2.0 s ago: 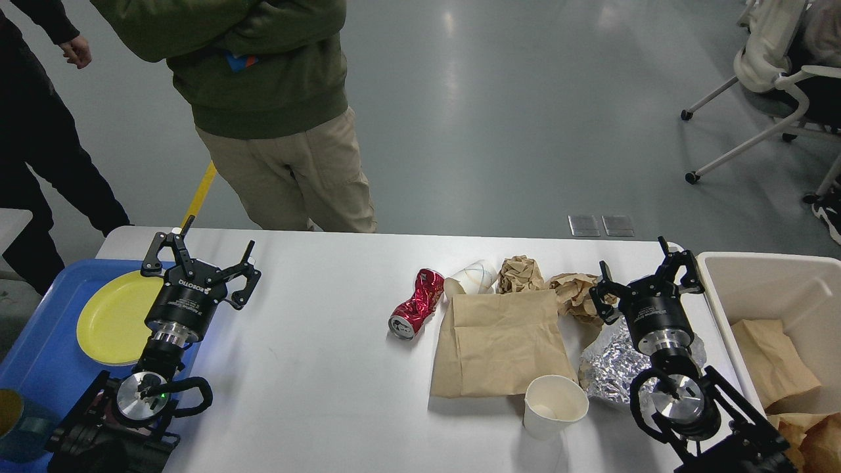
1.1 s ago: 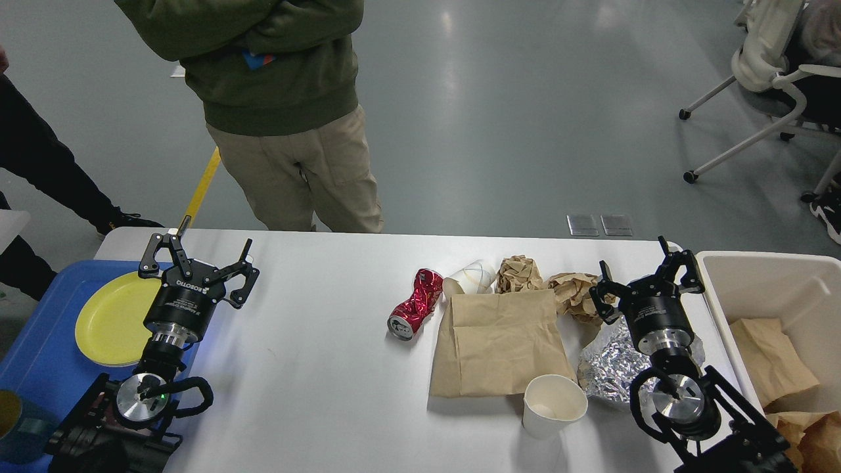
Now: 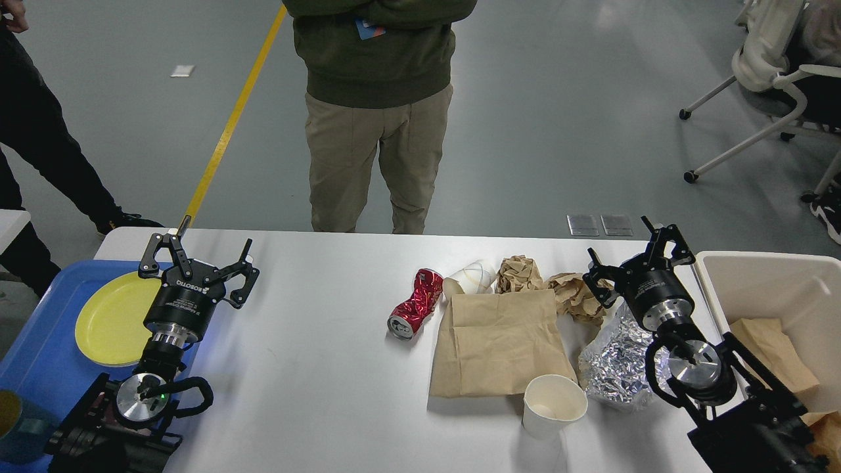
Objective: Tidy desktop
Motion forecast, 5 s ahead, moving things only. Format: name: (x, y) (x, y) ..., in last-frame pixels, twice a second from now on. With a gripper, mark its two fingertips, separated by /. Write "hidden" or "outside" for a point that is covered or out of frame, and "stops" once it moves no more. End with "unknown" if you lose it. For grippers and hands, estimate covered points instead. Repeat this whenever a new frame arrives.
robot's right gripper: (642, 218)/(594, 247) (619, 218)/(574, 249) (626, 210)/(581, 242) (642, 168)/(602, 209) (597, 148)/(630, 183) (546, 189)/(610, 199) (593, 256)/(673, 256) (566, 255)/(644, 257) (455, 283)/(517, 284) (425, 318)/(478, 319) (444, 328)/(491, 325)

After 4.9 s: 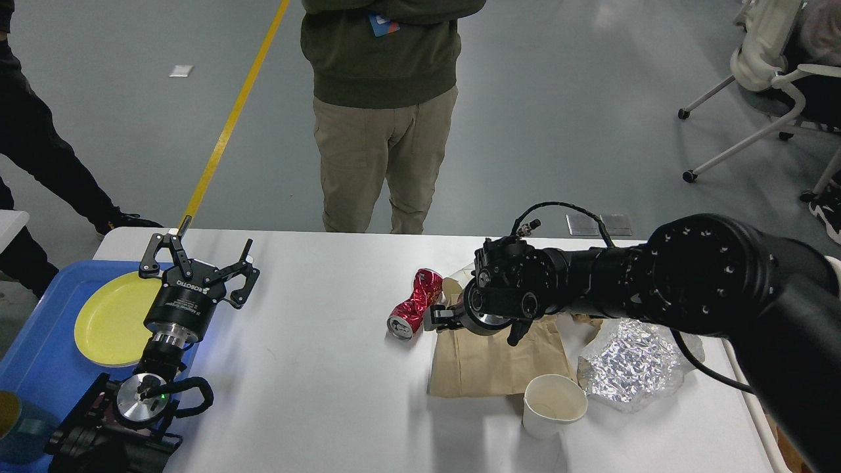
flat brown paper bag: (501, 343) (503, 358) (508, 366) (506, 364) (513, 340) (571, 291) (658, 272) (783, 254) hidden (798, 369) (804, 390)
robot's right gripper: (442, 323)/(490, 320) (455, 351)/(494, 348) (475, 366)/(475, 366) (471, 366)/(471, 366) (480, 338)/(480, 338) (524, 289)/(524, 289) (611, 256)/(611, 256) (725, 224)/(725, 224) outside (820, 367)/(820, 367) (792, 392)/(792, 392)

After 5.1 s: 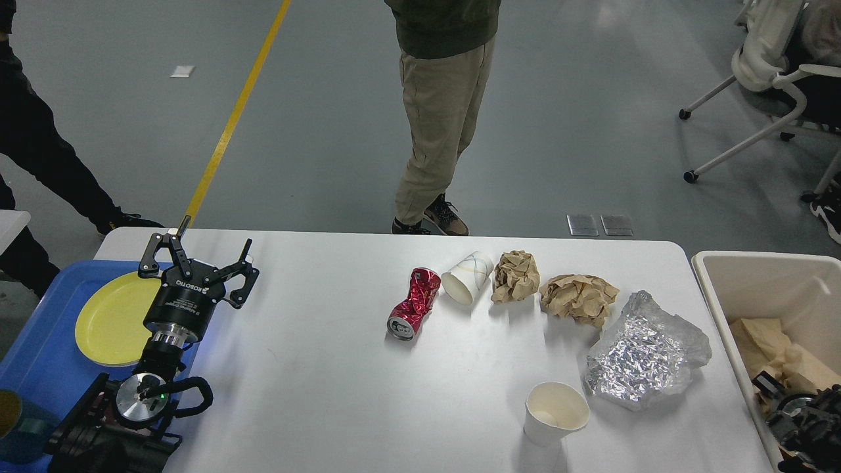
crinkled silver foil: (645, 352) (645, 352) (645, 352) (645, 352) (645, 352) (645, 352) (645, 352) (645, 352) (645, 352) (653, 365) (665, 383)
robot's right gripper: (772, 378)/(811, 411) (791, 364)/outside (801, 357)/outside (778, 282)/outside (649, 247)/(727, 257) (589, 269)/(670, 264) (602, 286)/(676, 293) (659, 344)/(716, 376) (651, 382)/(685, 405) (673, 397)/(673, 397) (696, 418)/(696, 418)

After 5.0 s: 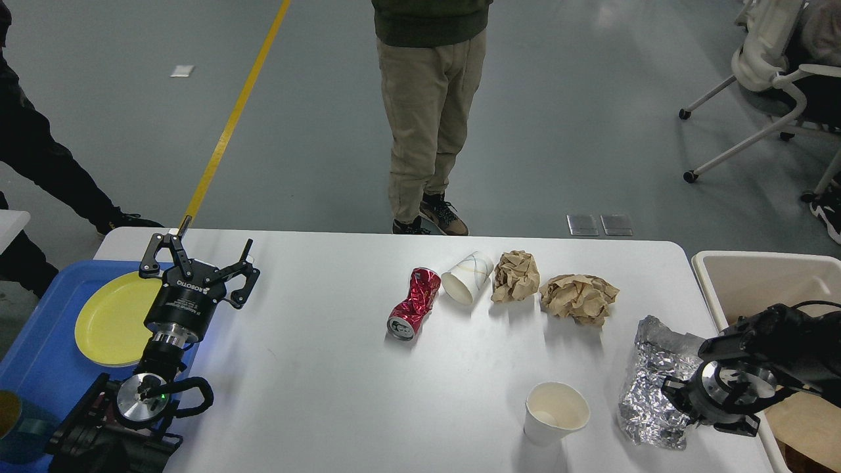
crinkled silver foil: (665, 384) (658, 378) (673, 342) (698, 299) (769, 266) (823, 313) (817, 388) (798, 410) (775, 410) stops
robot's right gripper: (695, 417)/(695, 417) (692, 419)/(692, 419) (706, 376)/(706, 376) (741, 312)/(741, 312) (811, 298)/(811, 298) outside outside (839, 442)/outside (825, 404)/outside (797, 329)/outside (675, 261)/(746, 270)

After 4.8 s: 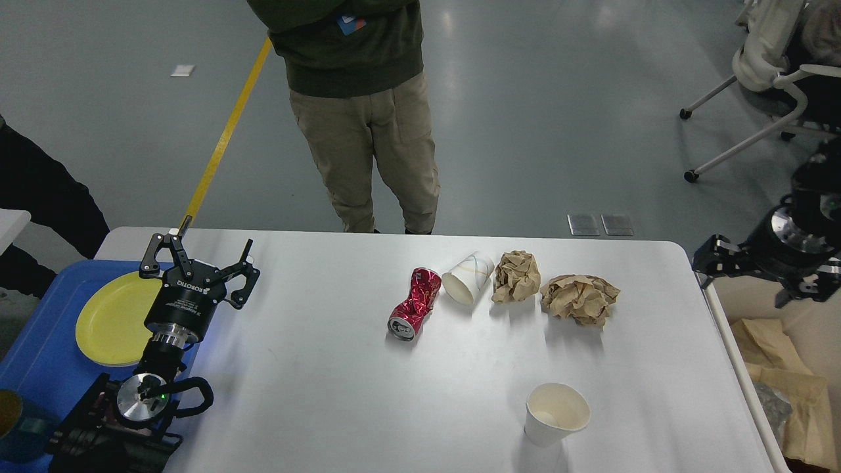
larger crumpled brown paper wad: (578, 298) (578, 298) (578, 298) (578, 298) (578, 298) (577, 299) (574, 299) (581, 300) (590, 301) (615, 295) (666, 287)
robot's right gripper: (710, 282)/(778, 299) (630, 255)/(710, 255) (600, 265)/(679, 264) (592, 246)/(661, 251) (572, 256)/(606, 294) (574, 273)/(592, 320) (574, 276)/(584, 321) (586, 304)/(586, 304) (592, 305)/(592, 305) (622, 290)/(622, 290) (670, 267)/(670, 267)

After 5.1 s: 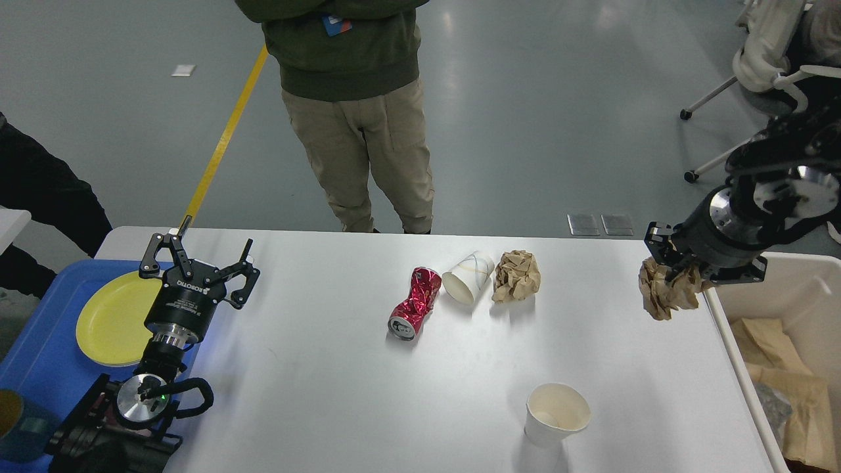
larger crumpled brown paper wad: (671, 286) (697, 312) (773, 316) (817, 334) (821, 358) (813, 388) (806, 423) (809, 439) stops
robot's right gripper: (675, 269)/(675, 269) (706, 302)/(706, 302) (780, 293)/(780, 293) (833, 324)/(833, 324) (825, 351)/(825, 351) (814, 381)/(814, 381) (804, 376)/outside (807, 362)/outside (753, 304)/(826, 326) (619, 251)/(699, 259) (578, 252)/(657, 257)

